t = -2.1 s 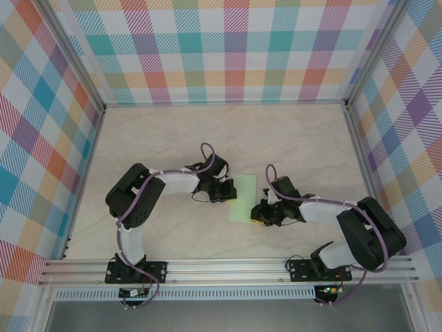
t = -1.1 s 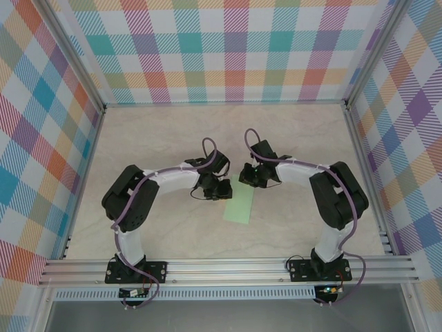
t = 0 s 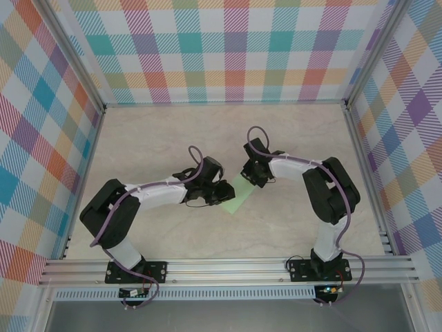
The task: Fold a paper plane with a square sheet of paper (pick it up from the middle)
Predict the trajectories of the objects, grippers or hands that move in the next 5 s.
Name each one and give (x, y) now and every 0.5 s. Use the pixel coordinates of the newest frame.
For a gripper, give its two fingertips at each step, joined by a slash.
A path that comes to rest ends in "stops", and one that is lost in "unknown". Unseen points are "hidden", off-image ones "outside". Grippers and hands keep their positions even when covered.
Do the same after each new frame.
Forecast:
robot's left gripper: (231, 198)/(234, 197) (237, 204)/(238, 204) (237, 205)/(238, 204) (239, 206)/(239, 206) (236, 208)/(237, 208) (236, 208)/(237, 208) (236, 209)/(236, 209) (235, 209)/(235, 209) (239, 202)/(241, 202) (243, 202)/(244, 202) (234, 212)/(235, 211)
robot's right gripper: (247, 177)/(249, 179) (244, 186)/(245, 187) (243, 198)/(243, 198) (242, 199)/(243, 199) (244, 196)/(244, 196) (253, 184)/(253, 184) (264, 173)/(265, 173) (249, 191)/(250, 191) stops

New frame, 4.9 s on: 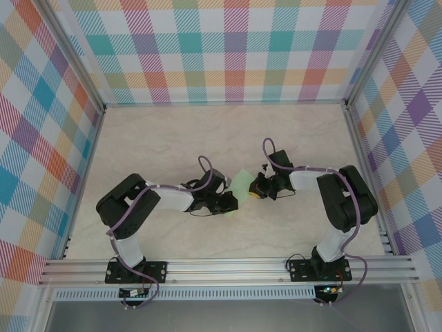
light green folded paper: (237, 192) (237, 192) (237, 192) (236, 193) (232, 194) (229, 196) stops
robot's left gripper: (237, 209)/(238, 209) (223, 220)/(225, 219) (203, 194)/(214, 189) (186, 197)/(206, 189) (187, 205)/(207, 195) (197, 210)/(215, 198) (210, 212)/(226, 200) (214, 217)/(230, 204) (216, 217)/(232, 204) (219, 215)/(236, 203) (213, 218)/(232, 207)
robot's right gripper: (250, 192)/(250, 192) (250, 191)/(251, 191) (242, 172)/(252, 176) (236, 177)/(246, 180) (221, 179)/(231, 180) (226, 183)/(235, 185) stops

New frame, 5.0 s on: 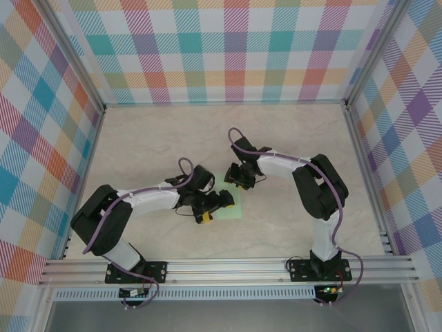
robot's left gripper: (213, 218)/(232, 207) (216, 218)/(235, 207) (217, 218)/(236, 208) (219, 212)/(238, 204) (220, 201)/(237, 194) (218, 207)/(231, 202) (227, 203)/(235, 199) (227, 201)/(235, 198) (229, 200)/(233, 198) stops
robot's right gripper: (229, 182)/(237, 186) (229, 182)/(238, 186) (229, 182)/(238, 186) (229, 182)/(238, 186) (229, 182)/(238, 186) (229, 182)/(238, 186) (229, 182)/(237, 186) (242, 181)/(250, 185) (238, 195)/(244, 197) (235, 198)/(238, 199) (236, 196)/(237, 196)

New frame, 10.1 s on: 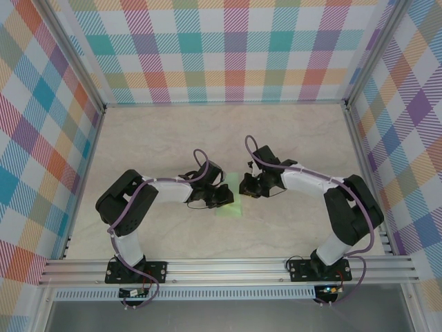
robot's right gripper: (240, 193)/(242, 194) (236, 211)/(238, 212) (238, 212)/(239, 213) (240, 212)/(242, 212) (235, 211)/(237, 211) (238, 212)/(239, 212) (238, 213)/(239, 213) (238, 214)/(239, 214) (239, 216)/(240, 216) (242, 213)/(243, 213) (237, 212)/(238, 212)

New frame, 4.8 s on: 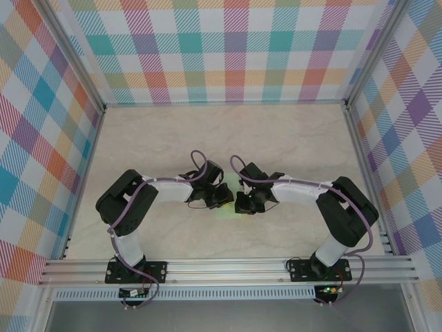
robot's left gripper: (230, 201)/(232, 201) (230, 199)/(233, 198) (231, 200)/(232, 199) (230, 202)/(230, 202) (230, 202)/(230, 202) (228, 200)/(229, 200) (221, 195)/(222, 194) (216, 190)/(218, 190) (221, 190)/(223, 190) (222, 198)/(223, 197) (222, 197)/(223, 196)
robot's right gripper: (237, 212)/(239, 212) (239, 212)/(240, 212) (239, 212)/(240, 212) (238, 211)/(239, 211) (234, 210)/(235, 210) (236, 214)/(237, 214) (236, 214)/(237, 214) (236, 214)/(237, 214) (236, 214)/(237, 214) (236, 213)/(237, 213) (227, 202)/(228, 202)

